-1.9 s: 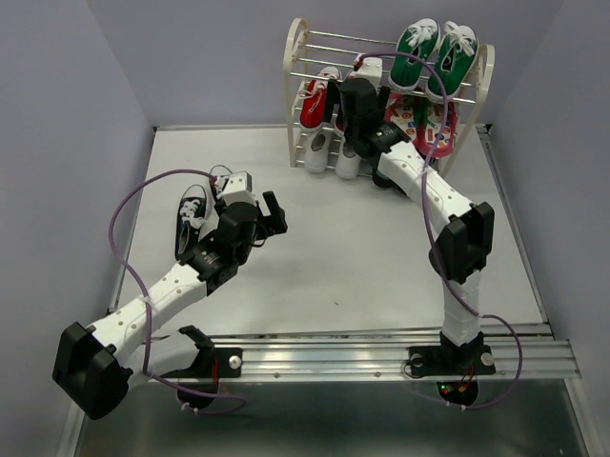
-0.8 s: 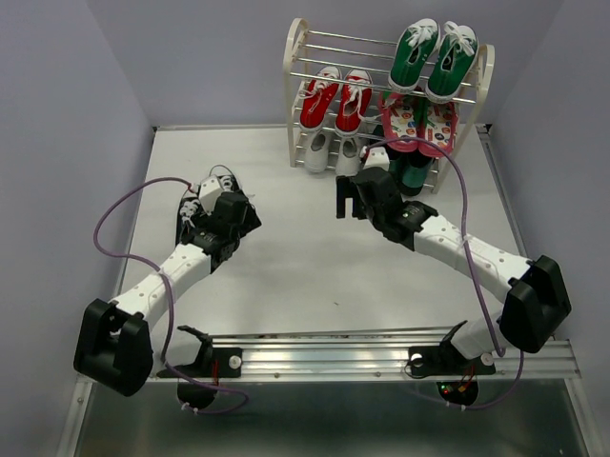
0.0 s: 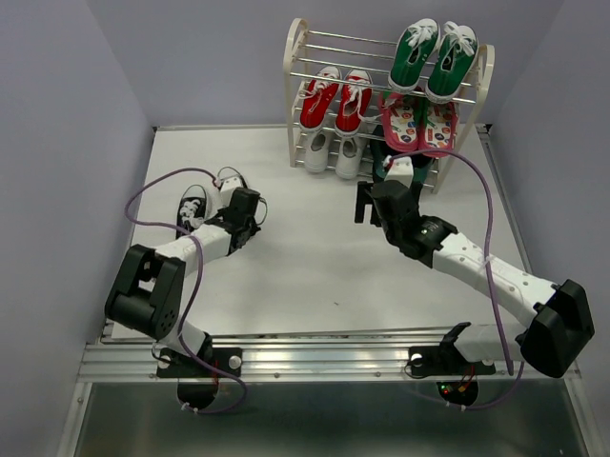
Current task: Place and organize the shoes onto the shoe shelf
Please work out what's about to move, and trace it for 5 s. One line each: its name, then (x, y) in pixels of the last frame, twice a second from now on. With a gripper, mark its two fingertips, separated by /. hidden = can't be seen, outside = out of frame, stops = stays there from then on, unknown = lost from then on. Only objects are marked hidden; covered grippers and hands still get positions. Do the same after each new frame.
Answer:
black sneaker with white laces: (235, 205) (293, 214) (315, 219) (313, 219) (310, 220) (310, 221) (312, 221) (315, 222) (328, 229) (340, 244) (345, 268)
robot's left gripper: (245, 226)/(247, 225) (307, 245)/(309, 245) (301, 244)/(332, 243) (225, 233)/(253, 217) (223, 235)/(250, 218) (227, 235)/(254, 219) (229, 236)/(256, 220) (230, 237)/(256, 221) (228, 236)/(255, 220) (225, 238)/(251, 221) (226, 244)/(252, 227)
robot's right gripper: (361, 203)/(396, 203) (364, 216)/(398, 217) (351, 228)/(383, 227) (315, 244)/(346, 240) (303, 240)/(335, 237) (291, 234)/(324, 234) (292, 237)/(318, 239) (305, 239)/(307, 239) (331, 231)/(334, 231) (336, 209)/(338, 208) (345, 287)/(347, 286)

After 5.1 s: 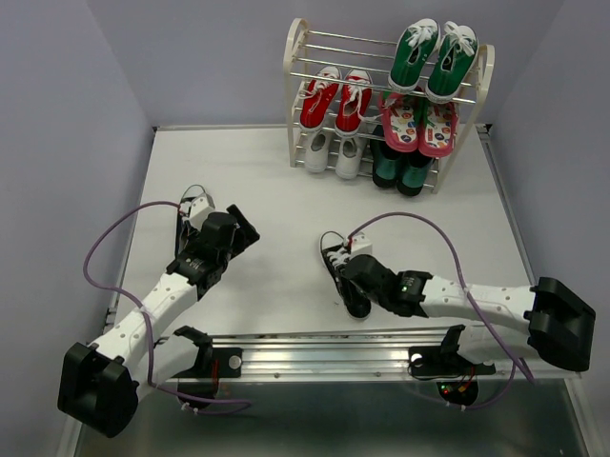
black sneaker with white laces: (345, 274) (345, 275) (344, 275) (340, 258) (326, 175) (343, 74) (361, 36) (365, 40) (366, 42) (366, 45) (363, 50)
robot's right gripper: (339, 290)/(353, 284) (339, 292)/(369, 282) (340, 304)/(367, 292) (356, 289)/(356, 289) (332, 199)/(332, 199) (344, 89)/(344, 89) (364, 66)/(364, 66) (358, 66)/(358, 66) (361, 65)/(361, 65) (370, 50)/(376, 52) (351, 50)/(387, 57)

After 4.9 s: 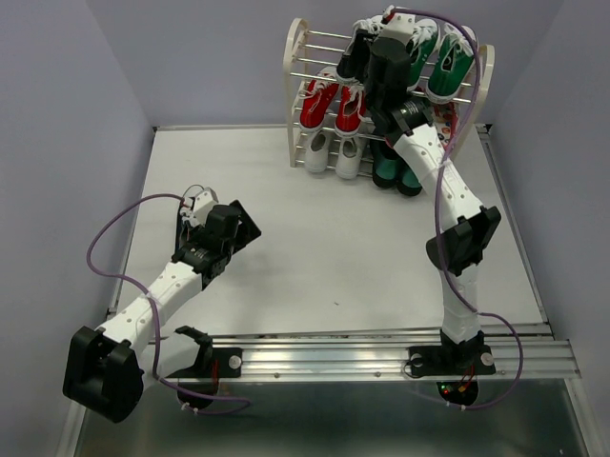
robot's right gripper: (357, 51)/(384, 56) (345, 58)/(381, 61) (334, 58)/(372, 54) (334, 59)/(373, 61) (340, 60)/(377, 65) (346, 62)/(383, 66) (345, 67)/(383, 68) (358, 70)/(397, 70) (336, 64)/(375, 65) (337, 72)/(373, 76) (346, 72)/(382, 77)

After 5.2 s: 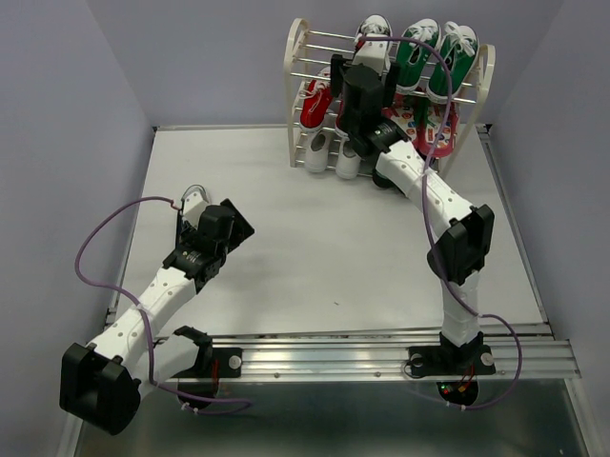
black sneaker with white laces: (192, 224) (192, 224) (194, 224) (201, 220) (263, 213) (270, 215) (272, 216) (272, 207) (270, 191) (275, 161) (306, 80)
robot's left gripper: (218, 242)/(244, 223) (197, 239)/(223, 216) (172, 236)/(194, 212) (195, 220)/(195, 220) (259, 211)/(259, 211) (263, 215)/(292, 208) (251, 241)/(281, 236) (262, 240)/(267, 239) (270, 238)/(271, 238) (264, 192)/(266, 192) (295, 106)/(297, 106)
robot's right gripper: (349, 72)/(386, 77) (352, 78)/(392, 78) (362, 144)/(400, 138) (355, 166)/(390, 161) (356, 190)/(389, 186) (361, 199)/(394, 196) (361, 205)/(394, 202) (364, 206)/(396, 203) (367, 207)/(400, 205) (373, 219)/(406, 218) (376, 218)/(410, 217)

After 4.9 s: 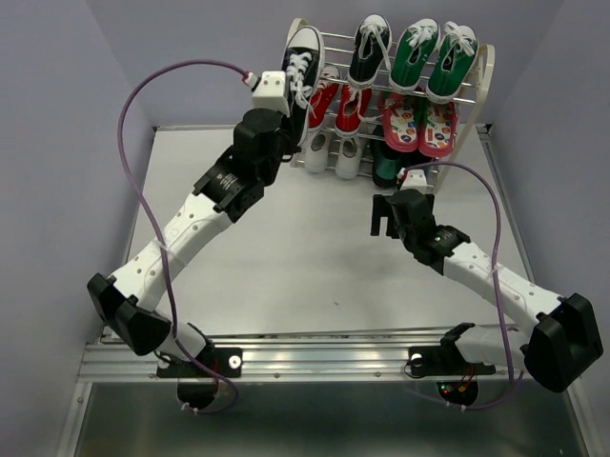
black sneaker with white laces: (300, 89) (330, 47) (322, 60) (325, 57) (326, 56) (326, 56) (326, 56) (326, 56) (330, 52) (327, 52) (324, 53)
robot's left gripper: (289, 121)/(290, 121) (315, 71)/(317, 71) (306, 47)/(308, 47) (313, 51)/(315, 51) (297, 72)/(332, 75) (300, 63)/(336, 69) (302, 72)/(336, 80) (306, 70)/(332, 76) (308, 61)/(335, 65) (305, 66)/(331, 68) (289, 64)/(326, 67)

